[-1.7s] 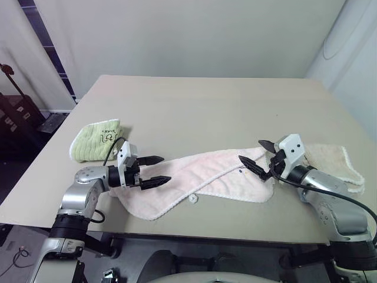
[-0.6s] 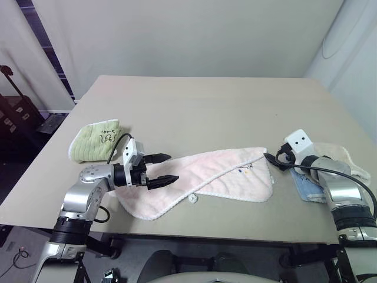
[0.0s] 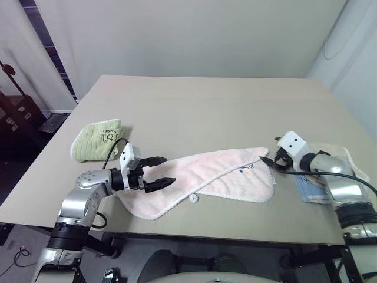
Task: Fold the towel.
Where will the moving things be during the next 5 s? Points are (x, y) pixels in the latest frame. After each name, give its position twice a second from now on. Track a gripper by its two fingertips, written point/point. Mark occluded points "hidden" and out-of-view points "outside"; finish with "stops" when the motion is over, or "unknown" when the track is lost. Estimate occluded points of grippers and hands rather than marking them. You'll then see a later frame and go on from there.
pink towel: (191, 180) (191, 180) (191, 180) (191, 179) (191, 179) (192, 166) (195, 145) (197, 123) (200, 125) (198, 130) (197, 133)
left gripper: (167, 159)/(176, 179) (170, 157)/(179, 178) (171, 157)/(180, 178) (170, 158)/(179, 179) (169, 160)/(178, 181) (171, 161)/(178, 182) (174, 162)/(181, 184) (178, 163)/(184, 185) (188, 172)/(194, 195) (199, 181)/(207, 204) (191, 178)/(202, 198)
right gripper: (274, 139)/(259, 156) (272, 137)/(257, 154) (275, 139)/(260, 156) (273, 137)/(259, 155) (263, 137)/(253, 152) (256, 115)/(250, 125) (252, 75)/(248, 81) (248, 35)/(245, 38) (251, 46)/(248, 49) (253, 55)/(250, 58) (252, 61)/(249, 64)

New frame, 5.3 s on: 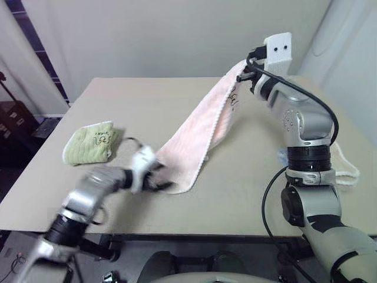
pink towel: (197, 133) (199, 136) (201, 135) (199, 138) (198, 140) (197, 140) (197, 139) (195, 136) (191, 123) (196, 93) (199, 137)
left gripper: (166, 166)/(174, 183) (158, 165)/(172, 185) (170, 155)/(178, 176) (173, 149)/(180, 171) (180, 160)/(185, 181) (185, 177)/(189, 194) (182, 181)/(184, 187) (163, 152)/(165, 155) (140, 103)/(141, 105) (134, 73)/(135, 75) (128, 127)/(130, 129)
right gripper: (247, 64)/(244, 67) (250, 71)/(247, 74) (250, 71)/(247, 74) (250, 73)/(247, 76) (250, 74)/(247, 77) (250, 76)/(247, 79) (251, 78)/(248, 81) (259, 82)/(257, 85) (272, 84)/(270, 86) (279, 74)/(277, 76) (279, 134)/(277, 136)

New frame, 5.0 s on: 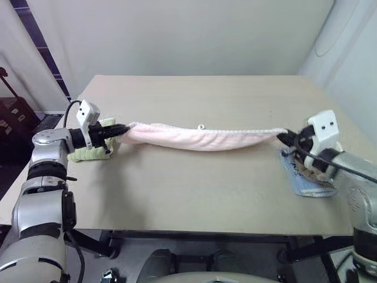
pink towel: (199, 137) (203, 162) (201, 172) (199, 164) (199, 162) (199, 162) (199, 162) (197, 161) (199, 160) (216, 159) (205, 161)
left gripper: (128, 127)/(130, 129) (125, 165)/(127, 167) (119, 169)/(121, 172) (134, 143)/(135, 144) (139, 143)/(142, 147) (129, 124)/(141, 133) (141, 152)/(148, 166) (144, 162)/(151, 175) (141, 163)/(149, 176) (139, 160)/(147, 172) (137, 159)/(146, 170)
right gripper: (279, 134)/(277, 136) (289, 185)/(286, 187) (288, 193)/(286, 195) (273, 156)/(270, 158) (264, 147)/(256, 150) (293, 131)/(274, 130) (275, 172)/(268, 160) (266, 174)/(260, 161) (257, 162)/(255, 159) (277, 160)/(275, 158) (233, 161)/(231, 161)

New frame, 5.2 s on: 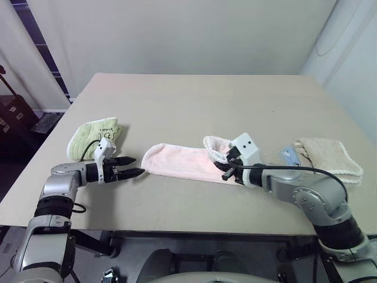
pink towel: (200, 162) (201, 162) (201, 162) (201, 162) (200, 162) (199, 162) (199, 162) (199, 162) (199, 161) (205, 159) (219, 160)
left gripper: (136, 159)/(145, 170) (141, 149)/(149, 159) (173, 141)/(178, 148) (217, 153)/(219, 155) (202, 163)/(206, 165) (151, 157)/(160, 159) (151, 164)/(160, 159) (153, 169)/(163, 157) (156, 161)/(161, 156) (169, 149)/(171, 147) (214, 155)/(217, 155)
right gripper: (215, 161)/(213, 163) (226, 152)/(218, 160) (235, 143)/(227, 149) (232, 147)/(230, 147) (224, 156)/(220, 158) (224, 149)/(212, 154) (225, 146)/(212, 150) (229, 144)/(213, 146) (231, 146)/(215, 147) (241, 144)/(225, 146) (265, 144)/(246, 143)

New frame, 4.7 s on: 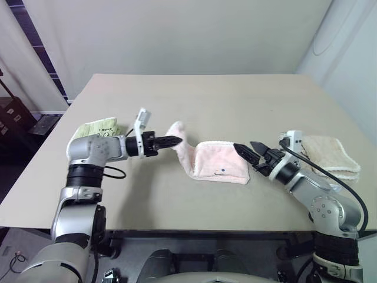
pink towel: (211, 158) (224, 161) (226, 161) (226, 161) (226, 162) (226, 162) (227, 162) (231, 162) (237, 163) (203, 131) (160, 90)
left gripper: (180, 141)/(183, 140) (237, 165)/(239, 165) (238, 159)/(246, 167) (221, 143)/(224, 146) (226, 162)/(228, 163) (214, 143)/(220, 148) (203, 152)/(208, 152) (216, 164)/(225, 160) (228, 168)/(233, 166) (198, 135)/(201, 133) (159, 93)/(161, 90)
right gripper: (250, 141)/(233, 144) (274, 145)/(255, 142) (277, 147)/(257, 143) (252, 129)/(247, 128) (237, 151)/(234, 151) (238, 141)/(232, 143) (241, 137)/(237, 136) (249, 139)/(246, 136) (253, 142)/(250, 139) (245, 139)/(243, 136) (236, 135)/(233, 132)

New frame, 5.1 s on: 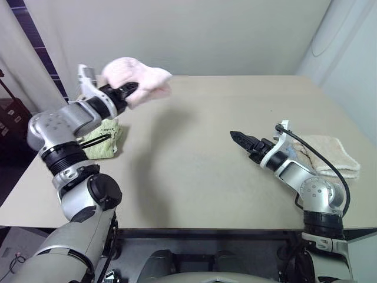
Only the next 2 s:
pink towel: (137, 81) (108, 102) (93, 123) (94, 131) (94, 130)
left gripper: (137, 87)/(138, 84) (109, 106)/(110, 102) (96, 128)/(97, 122) (97, 145)/(97, 127) (97, 153)/(100, 139)
right gripper: (233, 134)/(230, 131) (226, 137)/(220, 135) (229, 139)/(215, 139) stops

